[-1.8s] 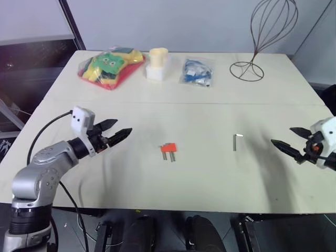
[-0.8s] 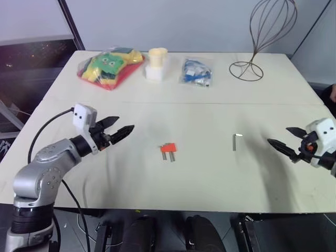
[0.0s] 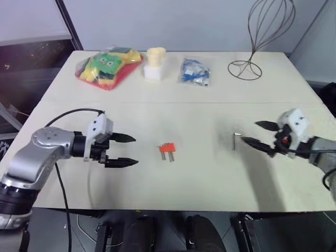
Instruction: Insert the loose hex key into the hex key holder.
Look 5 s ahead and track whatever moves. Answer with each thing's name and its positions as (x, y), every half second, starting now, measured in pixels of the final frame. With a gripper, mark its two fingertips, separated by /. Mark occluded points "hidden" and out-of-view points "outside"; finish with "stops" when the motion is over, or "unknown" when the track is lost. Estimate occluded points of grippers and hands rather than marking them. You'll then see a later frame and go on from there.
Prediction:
orange hex key holder with keys: (167, 150) (167, 150) (165, 150) (164, 150) (165, 141) (172, 113) (174, 93) (171, 92) (171, 95) stops
left gripper: (136, 140)/(139, 162) (140, 135)/(142, 156) (139, 142)/(143, 164) (136, 141)/(143, 162) (137, 134)/(145, 154) (137, 107)/(147, 121) (152, 89)/(163, 99) (166, 89)/(175, 98) (169, 91)/(176, 98) (172, 93)/(176, 98) (173, 94)/(176, 98)
right gripper: (255, 123)/(240, 138) (194, 130)/(192, 150) (175, 135)/(175, 154) (167, 137)/(169, 156) (170, 133)/(170, 145) (177, 105)/(178, 115) (178, 85)/(180, 96) (175, 84)/(177, 95) (175, 87)/(177, 98) (174, 89)/(176, 100) (175, 87)/(177, 104)

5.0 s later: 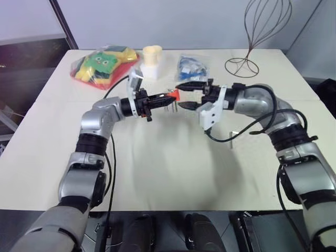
orange hex key holder with keys: (171, 97) (162, 111) (167, 113) (169, 114) (168, 113) (166, 108) (170, 98) (178, 93) (180, 92) (181, 92) (182, 91)
silver L-shaped hex key: (232, 139) (233, 139) (233, 140) (233, 140) (232, 139) (222, 111) (200, 66) (187, 61) (186, 64) (185, 66) (184, 66)
left gripper: (173, 94)/(176, 98) (163, 108)/(166, 112) (168, 110)/(171, 115) (169, 112)/(173, 117) (168, 111)/(172, 116) (167, 106)/(171, 110) (171, 96)/(174, 100) (179, 90)/(183, 94) (181, 89)/(184, 93) (182, 89)/(186, 93) (183, 88)/(187, 91)
right gripper: (175, 87)/(177, 104) (234, 117)/(221, 123) (228, 131)/(218, 134) (225, 137)/(217, 137) (227, 136)/(222, 135) (219, 108)/(218, 109) (199, 62)/(197, 63) (186, 57)/(184, 58) (184, 59)/(183, 61) (182, 61)/(181, 63) (181, 61)/(180, 62)

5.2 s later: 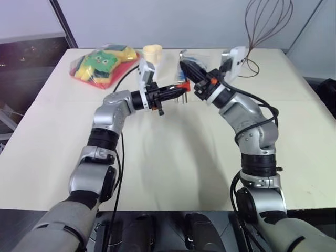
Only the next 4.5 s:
silver L-shaped hex key: (184, 65) (185, 65) (185, 65) (186, 67) (186, 67) (187, 67) (188, 67) (189, 68) (190, 70) (184, 87)
right gripper: (181, 60)/(180, 62) (183, 59)/(181, 60) (183, 59)/(181, 60) (183, 63)/(182, 65) (183, 63)/(182, 65) (185, 63)/(183, 64) (186, 63)/(185, 65) (188, 64)/(186, 66) (190, 66)/(188, 67) (206, 67)/(188, 77)

